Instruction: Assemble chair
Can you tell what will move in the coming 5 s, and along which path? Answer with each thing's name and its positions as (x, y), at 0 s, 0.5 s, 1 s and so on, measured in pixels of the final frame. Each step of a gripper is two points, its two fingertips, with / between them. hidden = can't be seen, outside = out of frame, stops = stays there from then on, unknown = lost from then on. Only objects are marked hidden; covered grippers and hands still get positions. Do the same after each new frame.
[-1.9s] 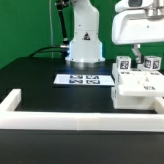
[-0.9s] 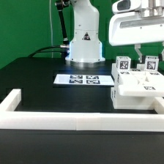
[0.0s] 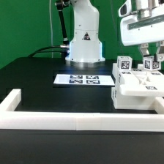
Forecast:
gripper: (149, 61)/(157, 61) (150, 61)/(156, 61) (144, 62)/outside (141, 63)/outside (144, 61)/outside (146, 62)/(161, 61) (148, 62)/(159, 61) (147, 62)/(159, 61) (147, 62)/(157, 61) (148, 62)/(155, 61) (145, 62)/(163, 61)

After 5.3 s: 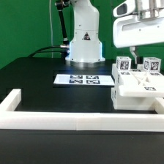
gripper: (142, 63)/outside (143, 63)/outside (144, 62)/outside (150, 62)/(161, 61) (147, 62)/(159, 61) (147, 62)/(158, 62) (149, 62)/(157, 62) (149, 62)/(156, 62) (142, 63)/outside (142, 63)/outside (143, 63)/outside

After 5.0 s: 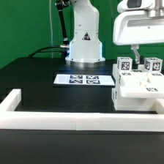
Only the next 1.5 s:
white tagged chair nut: (153, 65) (155, 65) (153, 65) (146, 65)
white chair assembly: (141, 87) (142, 86) (139, 86) (128, 85)
gripper: (143, 63)/outside (150, 62)/(161, 62) (147, 62)/(159, 62) (142, 62)/(153, 62)

